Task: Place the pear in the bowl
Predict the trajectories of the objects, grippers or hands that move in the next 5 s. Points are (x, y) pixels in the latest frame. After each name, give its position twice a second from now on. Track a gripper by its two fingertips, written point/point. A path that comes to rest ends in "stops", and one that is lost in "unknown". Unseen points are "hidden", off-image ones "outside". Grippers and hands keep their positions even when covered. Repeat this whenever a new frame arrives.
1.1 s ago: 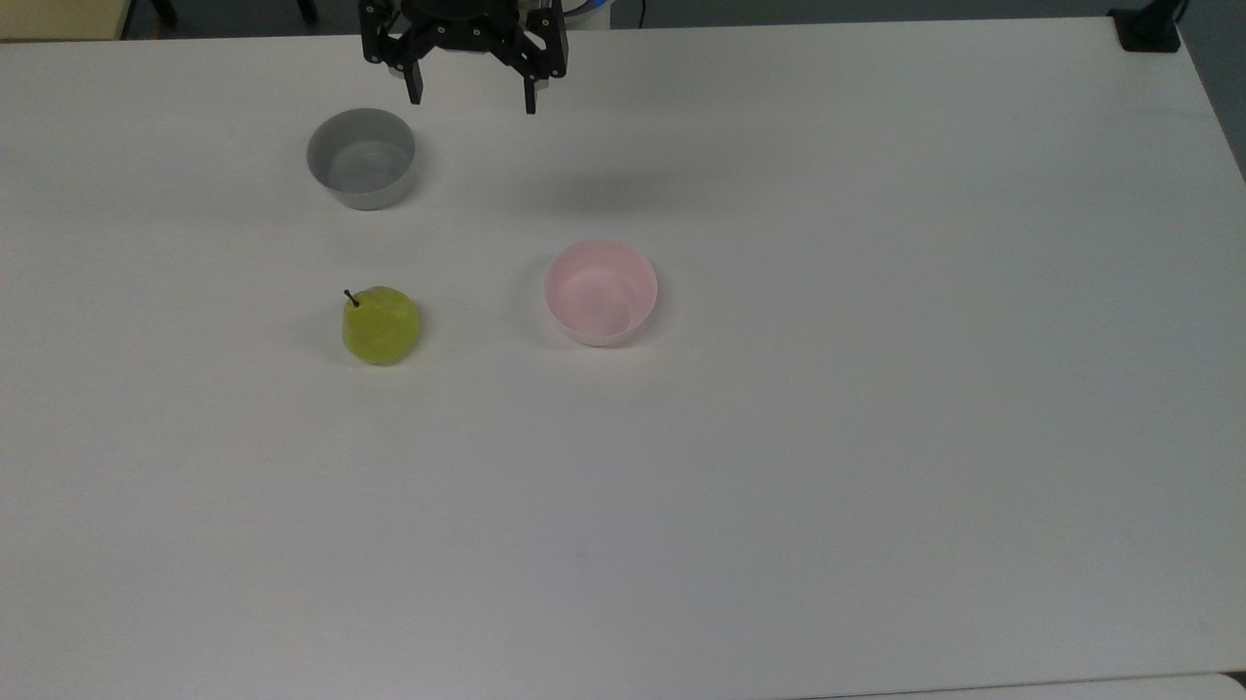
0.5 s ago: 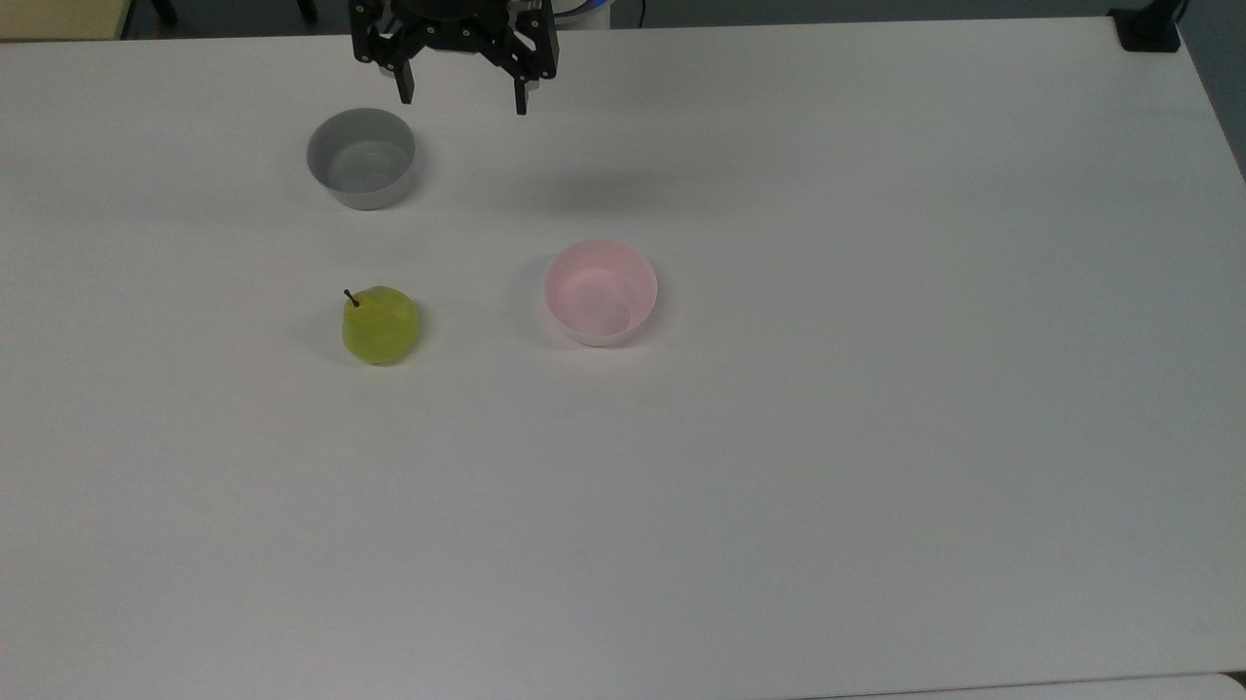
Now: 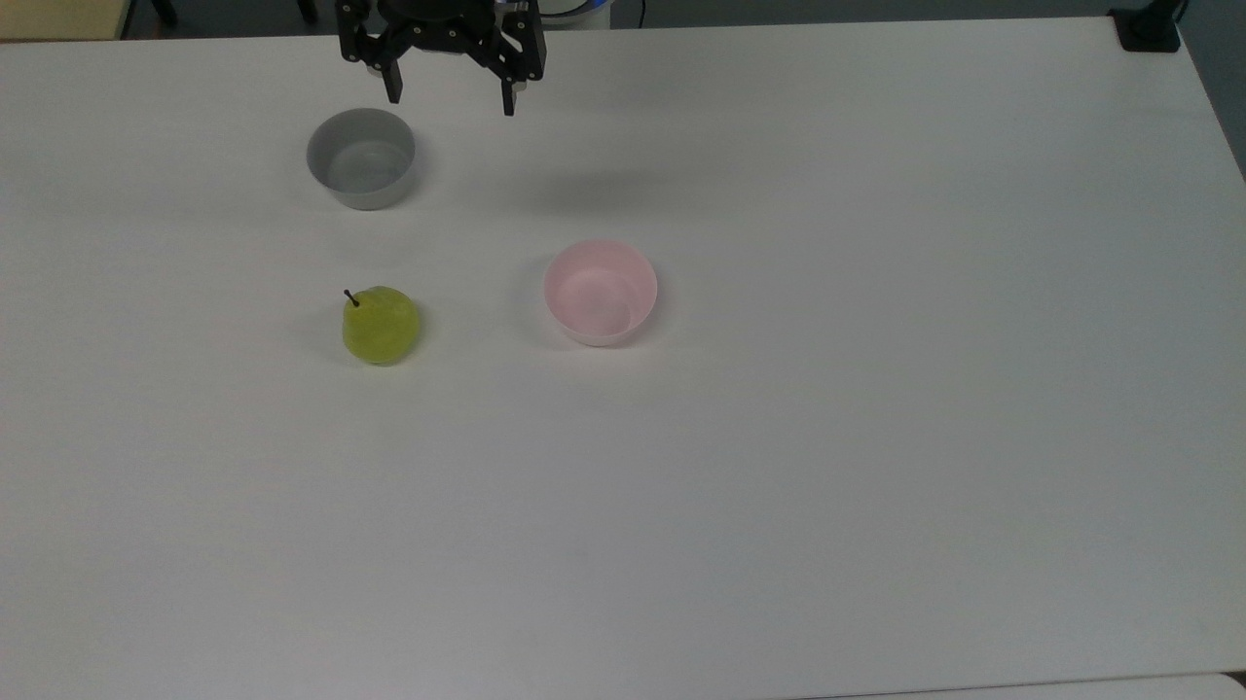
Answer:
green pear: (382, 327) (382, 327) (382, 327) (382, 327) (379, 329) (377, 280) (446, 253) (563, 260) (588, 279) (599, 296) (598, 296)
gripper: (403, 98)/(506, 110) (348, 156)/(449, 169) (319, 247)/(413, 253) (328, 308)/(415, 313) (343, 328)/(413, 331) (328, 305)/(402, 309) (442, 215)/(522, 217) (541, 258)/(614, 258) (554, 285)/(624, 283) (567, 295)/(638, 292) (561, 293)/(646, 290)

